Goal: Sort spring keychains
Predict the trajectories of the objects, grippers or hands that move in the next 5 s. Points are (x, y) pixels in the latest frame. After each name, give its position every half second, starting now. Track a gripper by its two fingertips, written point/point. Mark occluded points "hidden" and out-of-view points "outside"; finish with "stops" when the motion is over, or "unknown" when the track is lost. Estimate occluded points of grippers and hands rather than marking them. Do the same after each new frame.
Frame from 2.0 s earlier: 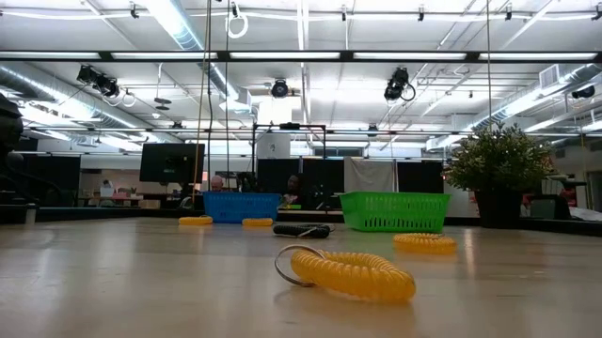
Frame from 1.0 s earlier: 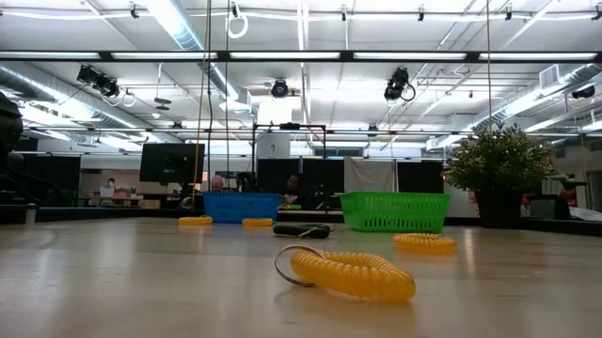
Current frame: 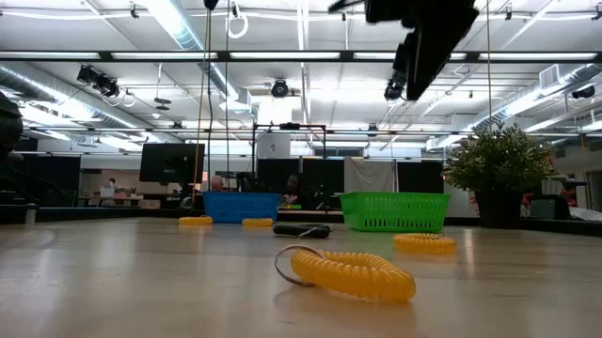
yellow spring keychain: (424, 243) (424, 243) (424, 243) (423, 243) (427, 209) (412, 68) hidden hidden hidden hidden hidden
robot's left gripper: outside outside (265, 2)/(265, 2) (264, 3)/(264, 2) (264, 3)/(264, 2) (265, 1)/(265, 1) outside outside outside outside outside
robot's right gripper: (418, 91)/(411, 103) (416, 168)/(411, 173) (418, 217)/(413, 221) (416, 244)/(412, 244) (417, 235)/(417, 235) (401, 60)/(401, 60) outside outside outside outside outside

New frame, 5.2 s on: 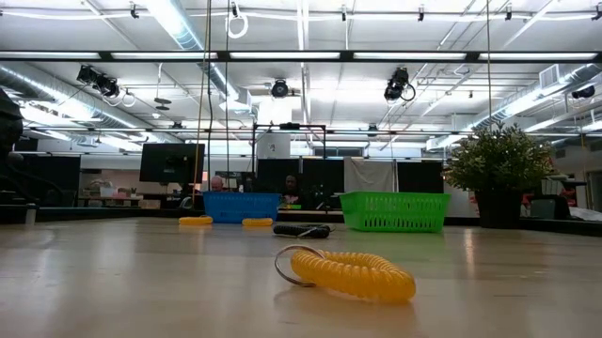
yellow spring keychain: hidden hidden hidden hidden (252, 125) (243, 156) (233, 181) (229, 187) hidden hidden hidden
robot's left gripper: outside outside outside (247, 37)/(249, 36) (252, 103)/(254, 103) (241, 159)/(243, 160) (228, 186)/(230, 187) (230, 188)/(234, 188) (228, 188)/(237, 188) (240, 154)/(249, 152) (239, 90)/(239, 89)

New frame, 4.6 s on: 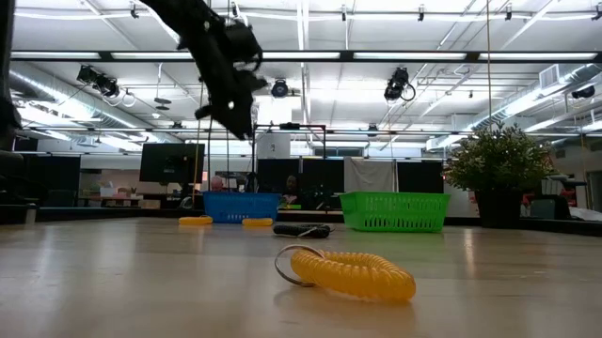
yellow spring keychain: (196, 221) (196, 221) (196, 221) (196, 221) (196, 221) (196, 221) (196, 221) (197, 221) (194, 221) (201, 200) hidden
robot's left gripper: (245, 136)/(251, 134) (236, 85)/(236, 85) (203, 105)/(204, 104) (192, 139)/(205, 139) (204, 155)/(219, 155) (174, 197)/(190, 197) (177, 215)/(194, 214) (175, 220)/(193, 219) (178, 221)/(187, 220) (189, 209)/(189, 209) (221, 96)/(221, 96)

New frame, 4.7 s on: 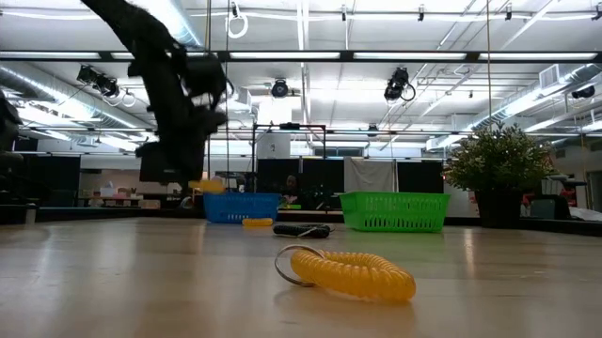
yellow spring keychain: (207, 186) hidden hidden hidden hidden hidden (246, 81) (241, 125) (243, 166) hidden hidden
robot's left gripper: (197, 180)/(197, 179) (227, 30)/(228, 30) outside outside (262, 9)/(262, 9) (255, 21)/(255, 20) (238, 82)/(239, 82) (224, 126)/(225, 126) (236, 164)/(236, 164) (230, 184)/(230, 184) (227, 184)/(232, 184)

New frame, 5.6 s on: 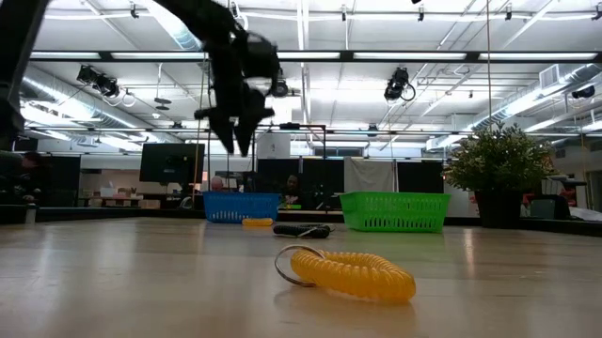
robot's left gripper: (233, 151)/(245, 152) (248, 42)/(257, 34) outside outside outside outside outside outside outside stops
robot's right gripper: outside outside outside outside outside outside outside outside (334, 61)/(308, 88) (354, 238)/(332, 233) (346, 255)/(326, 242)

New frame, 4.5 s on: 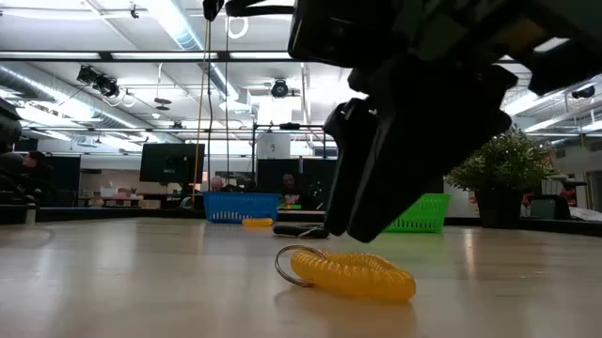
yellow spring keychain: (349, 274) (359, 275) (369, 275) (370, 266) (383, 143) hidden hidden hidden hidden hidden hidden
robot's right gripper: (354, 238)/(332, 233) (346, 255)/(326, 242) (349, 282)/(329, 266) (335, 272)/(333, 270) (352, 150)/(351, 150) outside outside outside outside outside outside

